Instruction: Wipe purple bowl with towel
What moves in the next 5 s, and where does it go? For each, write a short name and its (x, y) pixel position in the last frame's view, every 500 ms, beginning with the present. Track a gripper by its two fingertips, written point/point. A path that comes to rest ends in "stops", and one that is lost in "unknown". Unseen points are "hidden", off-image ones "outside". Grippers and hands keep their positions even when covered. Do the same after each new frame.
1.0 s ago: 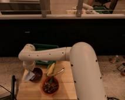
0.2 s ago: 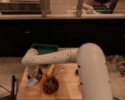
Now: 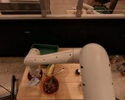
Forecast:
light blue-gray towel: (34, 82) (37, 78) (37, 73) (33, 73) (36, 75) (38, 78) (41, 78) (39, 76) (35, 74) (34, 76) (34, 77)
dark purple bowl: (35, 75) (35, 75) (36, 75) (38, 73) (37, 73) (36, 73) (37, 75) stops
robot's right gripper: (34, 78)/(33, 78) (39, 75)/(38, 75) (40, 69)/(39, 69) (34, 68)/(33, 68) (31, 72)/(30, 72) (33, 76)/(32, 76) (39, 76)/(38, 76) (39, 72)/(38, 71) (36, 70)/(35, 70) (32, 71)/(31, 71) (34, 73)/(33, 72)

